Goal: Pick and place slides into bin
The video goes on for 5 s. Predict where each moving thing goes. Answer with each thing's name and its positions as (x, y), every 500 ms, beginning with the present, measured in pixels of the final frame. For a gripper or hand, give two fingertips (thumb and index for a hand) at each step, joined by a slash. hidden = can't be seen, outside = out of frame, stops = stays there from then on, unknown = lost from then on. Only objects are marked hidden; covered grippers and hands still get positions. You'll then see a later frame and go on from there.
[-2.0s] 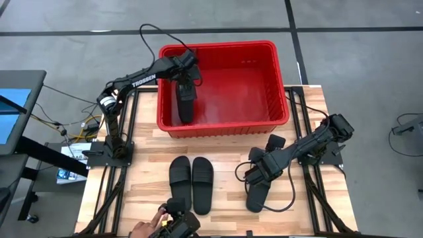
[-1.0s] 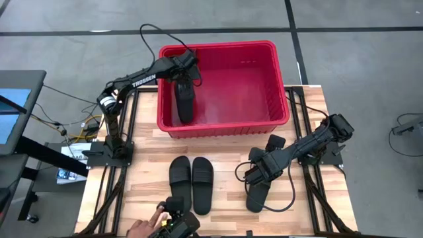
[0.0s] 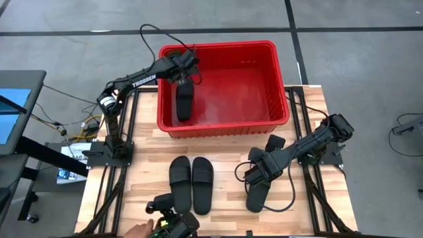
robot's left gripper: (178, 65)/(181, 75) (174, 50)/(182, 59) (152, 60)/(157, 70) (155, 93)/(156, 101) (167, 113)/(167, 123) (168, 122)/(167, 133) (168, 125)/(165, 136) stops
robot's right gripper: (265, 158)/(269, 150) (264, 156)/(268, 149) (255, 163)/(260, 156) (244, 169)/(249, 162) (245, 174)/(250, 168) (267, 196)/(271, 191) (267, 198)/(273, 192) (268, 202)/(274, 198) (268, 192)/(275, 188) (266, 187)/(273, 184) (269, 181)/(270, 181)

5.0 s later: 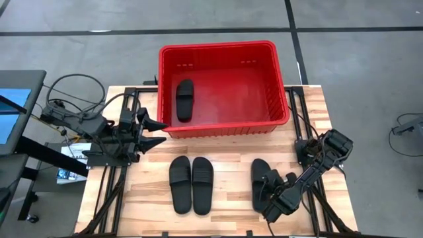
black slide sandal: (262, 186) (258, 194) (251, 180) (240, 165) (234, 148) (239, 127) (241, 115) (239, 117) stops
robot's left gripper: (168, 126)/(167, 138) (169, 127)/(167, 139) (169, 127)/(167, 139) (169, 129)/(167, 140) (169, 129)/(167, 140) (173, 124)/(172, 134) (179, 115)/(181, 126) (195, 94)/(199, 104) (211, 93)/(216, 102) (212, 92)/(217, 100) (223, 99)/(226, 104)
robot's right gripper: (269, 181)/(270, 181) (266, 185)/(266, 185) (259, 171)/(259, 171) (244, 157)/(244, 157) (241, 135)/(241, 135) (249, 109)/(249, 109) (249, 105)/(249, 105) (244, 107)/(244, 107) stops

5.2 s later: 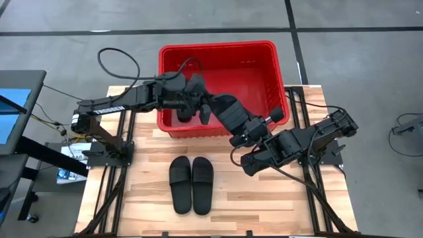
black slide sandal: (236, 118) (233, 118) (226, 114) (211, 106) (201, 92) (197, 74) (198, 78) (199, 89) (201, 98) (203, 103) (203, 104)
robot's left gripper: (224, 100)/(225, 102) (224, 101)/(224, 102) (219, 99)/(220, 100) (200, 88)/(200, 89) (192, 73)/(192, 74) (190, 59)/(191, 59) (197, 60)/(197, 61) (202, 72)/(202, 72) (203, 80)/(203, 81) (205, 87)/(205, 88) (205, 89)/(205, 89)
robot's right gripper: (243, 108)/(243, 108) (242, 110)/(243, 109) (238, 118)/(243, 112) (245, 123)/(250, 115) (268, 117)/(273, 110) (277, 111)/(282, 105) (276, 106)/(282, 101) (275, 103)/(280, 98) (275, 100)/(281, 95) stops

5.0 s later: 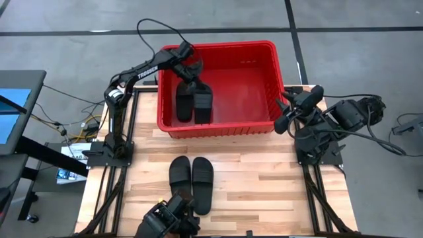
human hand on the left: outside (176, 231)/(169, 220) (176, 232)/(169, 220) (176, 233)/(169, 221) (176, 231)/(167, 217) (173, 228)/(160, 211) (173, 228)/(161, 210) (173, 227)/(161, 209) (173, 227)/(161, 209) (172, 229)/(161, 211) outside
robot's left gripper: (205, 89)/(205, 89) (205, 87)/(205, 87) (204, 86)/(204, 87) (203, 85)/(203, 87) (205, 83)/(205, 87) (204, 82)/(204, 86) (203, 81)/(203, 86) (204, 80)/(203, 85) (203, 79)/(203, 85) (203, 77)/(202, 82) (190, 65)/(191, 71)
robot's right gripper: (275, 98)/(281, 94) (275, 99)/(280, 94) (275, 99)/(280, 94) (275, 99)/(280, 95) (275, 99)/(280, 95) (275, 100)/(280, 95) (275, 100)/(280, 95) (275, 100)/(280, 95) (274, 100)/(280, 95) (274, 102)/(279, 98) (273, 109)/(278, 103)

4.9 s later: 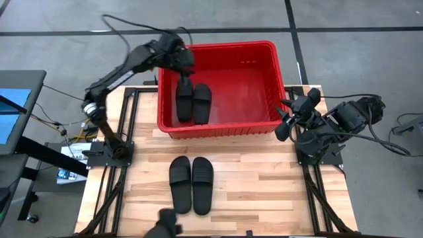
robot's left gripper: (195, 66)/(196, 72) (176, 78)/(178, 82) (173, 110)/(175, 114) (172, 137)/(172, 141) (162, 155)/(163, 159) (158, 166)/(158, 171) (165, 176)/(165, 180) (177, 183)/(178, 187) (177, 183)/(178, 186) (177, 186)/(179, 190) (174, 178)/(175, 182)
robot's right gripper: (273, 106)/(278, 101) (269, 123)/(273, 117) (265, 145)/(268, 138) (258, 167)/(261, 161) (237, 186)/(241, 180) (237, 188)/(241, 181) (240, 171)/(244, 163) (249, 152)/(254, 142) (257, 152)/(262, 140) (261, 158)/(265, 147) (261, 164)/(264, 151)

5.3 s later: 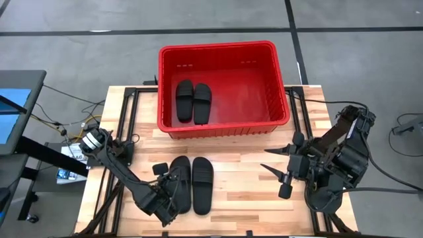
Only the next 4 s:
black slide sandal: (180, 184) (180, 183) (179, 184) (177, 186) (175, 191) (182, 194) (194, 181) (200, 170) (202, 165)
robot's left gripper: (174, 177)/(175, 181) (174, 178)/(175, 182) (175, 172)/(176, 175) (175, 174)/(175, 174) (166, 178)/(166, 178) (176, 179)/(176, 179) (188, 167)/(188, 167) (194, 155)/(194, 155) (196, 152)/(196, 152)
robot's right gripper: (261, 164)/(264, 151) (261, 163)/(265, 150) (262, 162)/(265, 149) (262, 160)/(266, 149) (262, 160)/(265, 150) (258, 158)/(261, 146) (246, 148)/(252, 137) (233, 138)/(238, 130) (218, 140)/(223, 133)

